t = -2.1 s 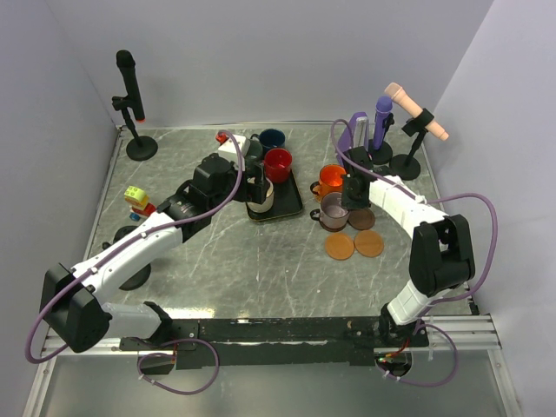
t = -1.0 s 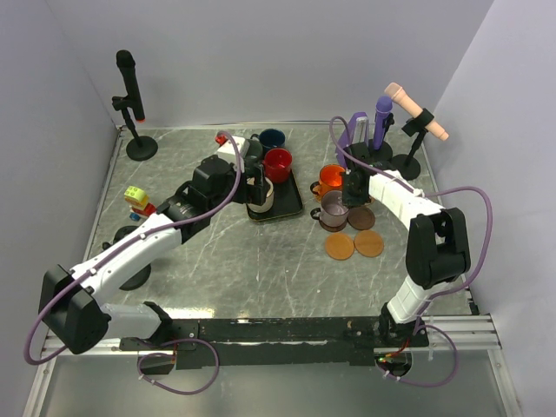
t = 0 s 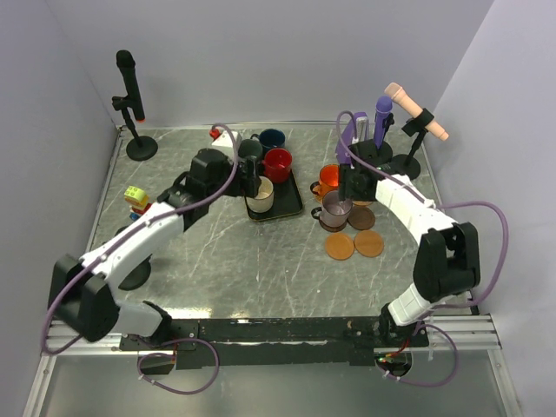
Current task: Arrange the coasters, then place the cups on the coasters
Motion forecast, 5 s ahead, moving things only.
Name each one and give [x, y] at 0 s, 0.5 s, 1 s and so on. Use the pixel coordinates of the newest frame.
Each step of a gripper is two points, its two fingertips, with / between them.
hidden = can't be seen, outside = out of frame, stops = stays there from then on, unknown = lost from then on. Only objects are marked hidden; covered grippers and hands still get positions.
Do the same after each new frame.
dark gray mug: [251, 155] [251, 155] [251, 155] [251, 155] [251, 155] [254, 156] [259, 157] [271, 174] [289, 201] [293, 205] [292, 206]
robot's left gripper: [232, 176]/[260, 181] [228, 170]/[253, 169] [231, 167]/[249, 169] [238, 167]/[244, 168] [240, 166]/[243, 166] [229, 154]/[232, 155] [234, 144]/[237, 144] [257, 198]/[260, 200] [273, 212]/[276, 214] stops
robot's right gripper: [344, 198]/[363, 198] [344, 192]/[363, 193] [346, 186]/[366, 187] [346, 189]/[366, 190] [347, 190]/[366, 191] [347, 186]/[366, 187] [345, 165]/[365, 168] [310, 153]/[326, 152] [289, 182]/[303, 179] [295, 189]/[304, 186] [301, 190]/[301, 190]

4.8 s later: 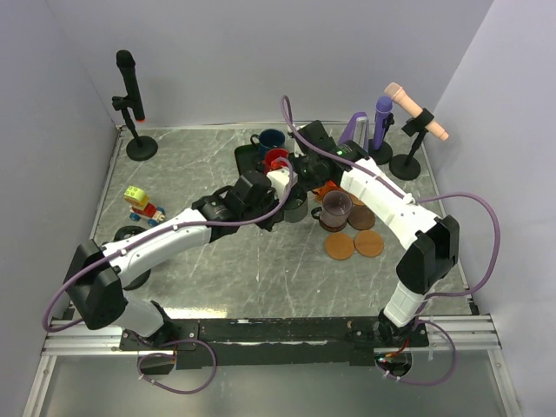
dark gray mug: [293, 205] [292, 208] [301, 211] [326, 236] [341, 236] stops
robot's left gripper: [277, 214]/[280, 217] [274, 210]/[280, 215] [260, 195]/[286, 209] [232, 184]/[261, 186] [231, 188]/[260, 188] [235, 189]/[263, 189] [238, 190]/[265, 191] stops
robot's right gripper: [296, 190]/[303, 187] [302, 192]/[302, 192] [315, 198]/[315, 198] [345, 227]/[345, 227] [360, 232]/[360, 232] stops

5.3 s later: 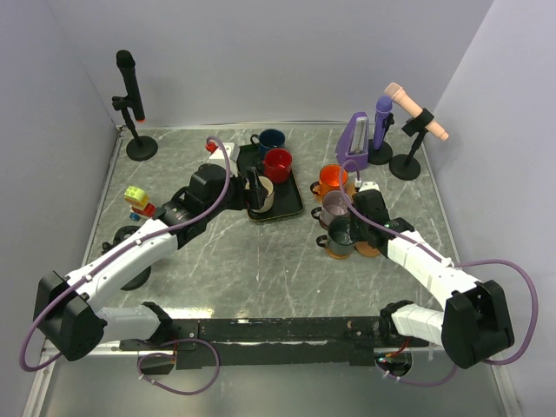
robot's left gripper: [239, 190]/[267, 191] [240, 189]/[267, 191] [236, 186]/[264, 187] [234, 188]/[257, 184] [246, 189]/[256, 187] [248, 188]/[248, 188] [244, 183]/[258, 189] [246, 199]/[257, 197] [250, 187]/[250, 187] [235, 184]/[253, 187] [251, 194]/[251, 194]
robot's right gripper: [355, 231]/[359, 231] [349, 231]/[365, 230] [352, 224]/[371, 223] [353, 196]/[373, 195] [355, 195]/[375, 194] [355, 197]/[375, 197] [353, 198]/[373, 197] [351, 199]/[370, 198] stops

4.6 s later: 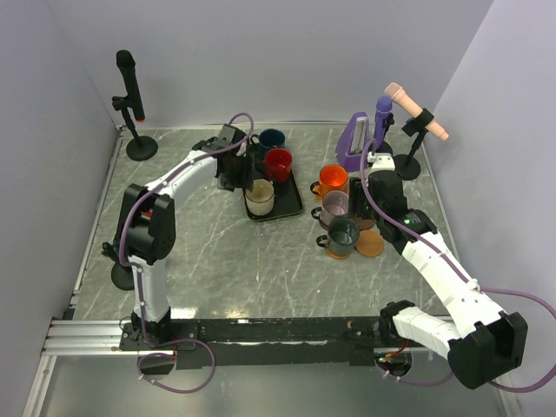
cream mug: [260, 197] [264, 192] [262, 197] [262, 199] [264, 198] [271, 199] [275, 212] [278, 222] [280, 218] [291, 209] [332, 183]
robot's left gripper: [236, 191]/[252, 190] [252, 188]/[252, 188] [251, 187]/[254, 188] [248, 188]/[259, 191] [254, 190]/[254, 190] [262, 187]/[262, 187] [269, 206]/[269, 206] [271, 208]/[271, 208] [270, 207]/[270, 207] [259, 181]/[276, 192] [240, 143]/[260, 149]
robot's right gripper: [351, 202]/[371, 201] [351, 202]/[371, 201] [351, 203]/[371, 202] [351, 202]/[370, 201] [337, 193]/[354, 188] [309, 200]/[318, 189] [297, 220]/[303, 206] [294, 227]/[299, 213] [294, 223]/[294, 223] [306, 223]/[307, 220] [346, 186]/[349, 185]

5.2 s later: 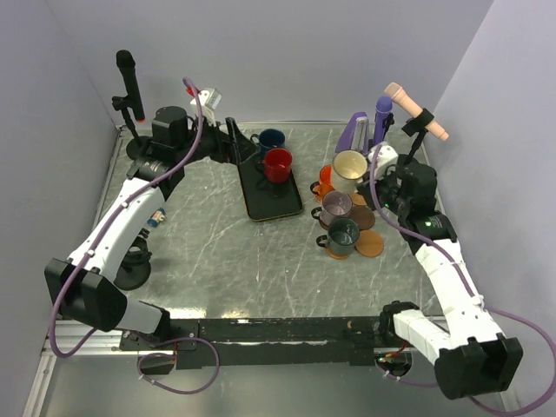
cream mug: [348, 172] [377, 170] [370, 179] [365, 182] stops
robot's left gripper: [239, 142]/[259, 148] [237, 144]/[256, 149] [236, 148]/[255, 152] [238, 149]/[257, 152] [238, 147]/[257, 150] [238, 147]/[257, 150] [239, 147]/[258, 151] [238, 148]/[257, 151] [237, 151]/[256, 154] stops
robot's right gripper: [359, 185]/[362, 183] [386, 183]/[389, 182] [379, 191]/[382, 190] [373, 193]/[376, 192] [370, 191]/[372, 190] [369, 189]/[371, 188] [371, 190]/[373, 189] [371, 190]/[383, 183] [376, 193]/[389, 190] [378, 201]/[386, 200] [380, 198]/[386, 198]

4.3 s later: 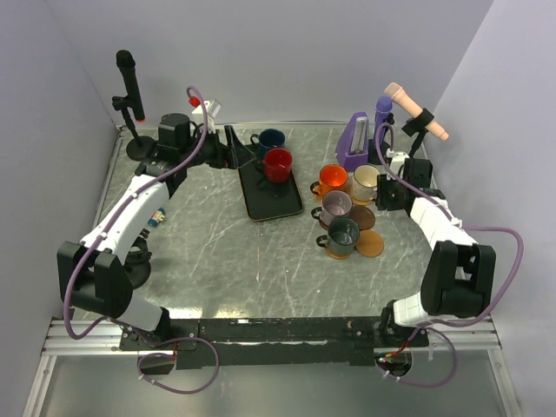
robot's left gripper: [236, 153]/[255, 156] [235, 153]/[254, 156] [236, 152]/[254, 155] [236, 152]/[254, 154] [235, 152]/[254, 154] [241, 136]/[260, 136] [246, 146]/[263, 139] [257, 153]/[272, 145] [258, 170]/[272, 162] [270, 173]/[283, 168] [257, 144]/[274, 145]
robot's right gripper: [377, 203]/[386, 202] [379, 198]/[386, 198] [383, 196]/[388, 195] [383, 195]/[387, 195] [379, 193]/[390, 192] [385, 183]/[397, 182] [383, 176]/[394, 176] [382, 182]/[393, 182] [380, 189]/[392, 189] [377, 191]/[387, 191] [377, 193]/[387, 193]

